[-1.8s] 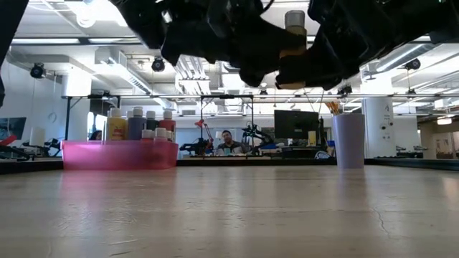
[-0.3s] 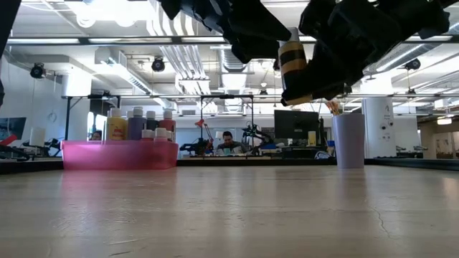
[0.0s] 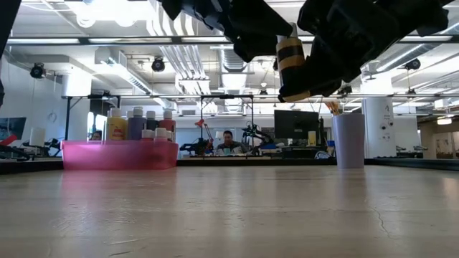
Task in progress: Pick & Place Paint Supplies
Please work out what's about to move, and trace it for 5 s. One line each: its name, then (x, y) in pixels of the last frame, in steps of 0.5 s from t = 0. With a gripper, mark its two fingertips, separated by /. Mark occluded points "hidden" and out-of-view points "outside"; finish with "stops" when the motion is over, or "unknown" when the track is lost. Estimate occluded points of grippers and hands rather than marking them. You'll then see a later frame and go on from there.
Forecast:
yellow paint bottle with black stripes: (291, 62) (290, 64) (290, 64) (290, 65) (260, 77) (193, 92) (156, 93) (142, 110) (144, 115) (147, 121) (147, 130)
robot's left gripper: (289, 51)/(287, 31) (291, 46)/(288, 29) (289, 44)/(288, 34) (288, 45)/(287, 36) (264, 56)/(264, 50) (197, 73)/(200, 72) (156, 76)/(161, 76) (137, 95)/(143, 96) (142, 100)/(148, 100) (143, 102)/(150, 102) (143, 117)/(150, 117)
robot's right gripper: (280, 96)/(279, 100) (278, 97)/(278, 102) (278, 97)/(278, 102) (279, 97)/(278, 103) (295, 116)/(293, 123) (291, 121)/(296, 125) (282, 116)/(288, 121) stops

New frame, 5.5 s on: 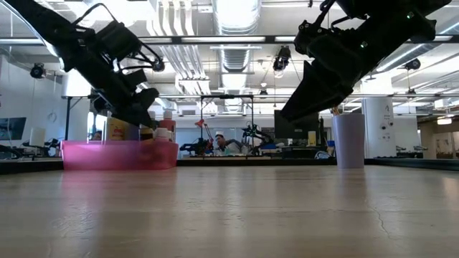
yellow paint bottle with black stripes: (147, 139) (147, 142) (148, 145) stops
robot's left gripper: (143, 125)/(150, 125) (146, 133)/(152, 134) (145, 135)/(153, 136) (148, 121)/(158, 120) (149, 84)/(155, 83) (140, 88)/(140, 88) (138, 98)/(138, 98) (137, 101)/(137, 101) stops

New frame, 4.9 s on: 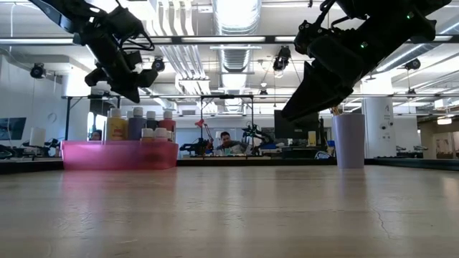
robot's left gripper: (137, 101)/(137, 101) (137, 107)/(137, 107) (142, 99)/(142, 99) (158, 83)/(158, 83) (182, 67)/(182, 67) (196, 58)/(196, 57) (218, 93)/(219, 92) (226, 87)/(226, 87) (225, 87)/(228, 85) stops
robot's right gripper: (281, 117)/(286, 121) (282, 118)/(286, 120) (282, 118)/(286, 120) (282, 118)/(286, 120) (302, 106)/(302, 106) (379, 60)/(376, 61) outside outside outside outside outside

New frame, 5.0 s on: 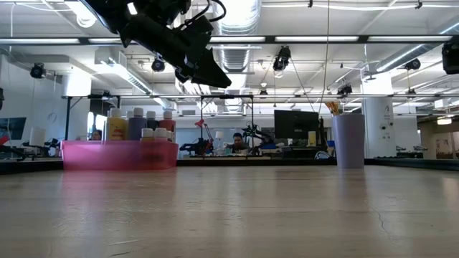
purple paint bottle with black stripes: hidden hidden hidden (458, 141) (415, 122) (381, 110) (356, 131) (305, 138) (270, 143) (258, 143) (247, 143)
robot's left gripper: (225, 86)/(229, 83) (225, 87)/(229, 84) (224, 88)/(228, 85) (224, 88)/(228, 85) (224, 90)/(228, 87) (241, 75)/(239, 66) (241, 79)/(239, 70) (219, 54)/(220, 48) (203, 42)/(204, 36) (201, 45)/(202, 40) (201, 46)/(201, 40)
robot's right gripper: outside outside outside outside (412, 137)/(407, 141) (379, 119)/(373, 126) (350, 146)/(346, 147) (296, 157)/(292, 157) (262, 155)/(258, 155) (243, 159)/(240, 160) (251, 158)/(245, 160)

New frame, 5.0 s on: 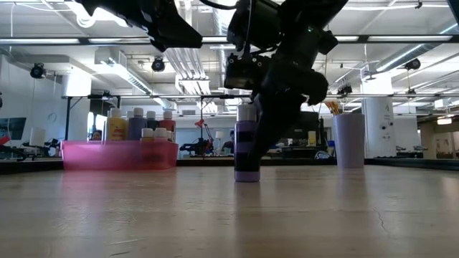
robot's left gripper: (201, 46)/(201, 40) (189, 67)/(188, 61) (188, 83)/(185, 77) (205, 110)/(202, 104) (220, 116)/(218, 110) (226, 111)/(225, 104) (232, 111)/(231, 104) (237, 116)/(236, 109) (238, 112)/(235, 106) (238, 112)/(237, 106) (238, 114)/(236, 110)
robot's right gripper: (251, 158)/(245, 160) (284, 152)/(277, 156) (313, 144)/(309, 150) (310, 116)/(310, 121) stops

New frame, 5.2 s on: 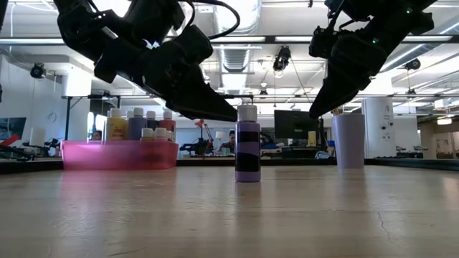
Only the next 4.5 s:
purple paint bottle with black stripes: (247, 143) (247, 143) (247, 143) (246, 143) (243, 143) (240, 143) (199, 121) (162, 105) (144, 109) (133, 113)
robot's left gripper: (236, 117)/(235, 112) (242, 110)/(241, 102) (251, 120)/(249, 113) (251, 121)/(249, 115) (252, 118)/(251, 114) (246, 117)/(245, 114) (204, 90)/(206, 88) (163, 88)/(167, 88) (145, 91)/(150, 90) (129, 96)/(136, 97)

